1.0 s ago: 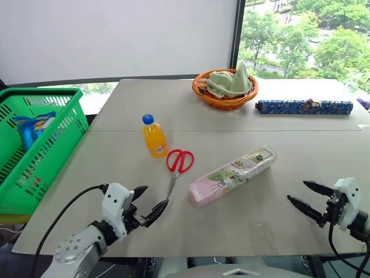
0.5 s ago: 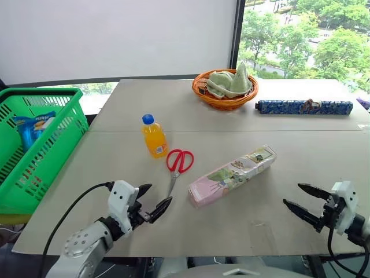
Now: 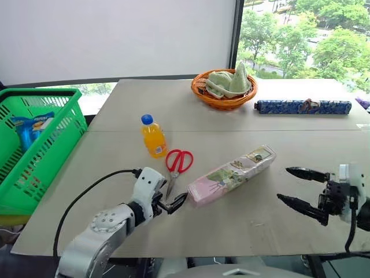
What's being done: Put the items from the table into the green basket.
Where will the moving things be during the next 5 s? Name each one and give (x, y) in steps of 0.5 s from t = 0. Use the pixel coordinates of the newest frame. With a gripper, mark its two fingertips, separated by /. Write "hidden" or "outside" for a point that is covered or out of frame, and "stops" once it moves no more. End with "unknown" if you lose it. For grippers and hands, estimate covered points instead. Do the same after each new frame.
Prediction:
red-handled scissors: (178, 169) (178, 169) (179, 167) (188, 156) (208, 116) (200, 28) (139, 97) (133, 100) (134, 107) stops
left gripper: (167, 181)/(188, 193) (166, 180)/(187, 189) (166, 181)/(173, 184) (178, 168)/(182, 170) (192, 123)/(197, 126) (185, 37)/(189, 39) (135, 45)/(156, 46) (139, 86)/(165, 89) (139, 144)/(167, 149) (130, 134)/(159, 137) (132, 128)/(159, 127)
right gripper: (286, 169)/(277, 195) (268, 155)/(265, 192) (270, 150)/(265, 185) (269, 143)/(263, 177) (274, 126)/(263, 157) (291, 76)/(269, 100) (285, 67)/(263, 85) (288, 91)/(268, 109) (288, 120)/(271, 138) (279, 119)/(263, 140) (270, 122)/(256, 145)

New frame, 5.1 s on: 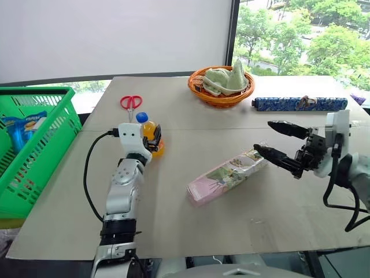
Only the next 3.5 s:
red-handled scissors: (131, 106) (129, 103) (138, 101) (133, 104) (121, 111) (117, 112) (123, 108) (132, 102)
orange juice bottle with blue cap: (150, 136) (49, 78) (11, 132) (14, 170) (12, 179) (10, 182) hidden hidden
long pink printed package: (229, 174) (230, 174) (237, 175) (233, 175) (224, 174) (218, 158) (127, 100) (22, 49)
left gripper: (133, 126)/(159, 125) (41, 76)/(59, 74) (22, 58)/(55, 56) (99, 97)/(133, 103) (197, 157)/(216, 176) (207, 150)/(217, 159) (116, 103)/(132, 108) (12, 63)/(36, 66)
right gripper: (268, 123)/(254, 146) (250, 97)/(238, 126) (250, 93)/(237, 122) (272, 125)/(259, 150) (301, 166)/(288, 189) (298, 156)/(284, 179) (275, 122)/(266, 154) (254, 93)/(249, 133)

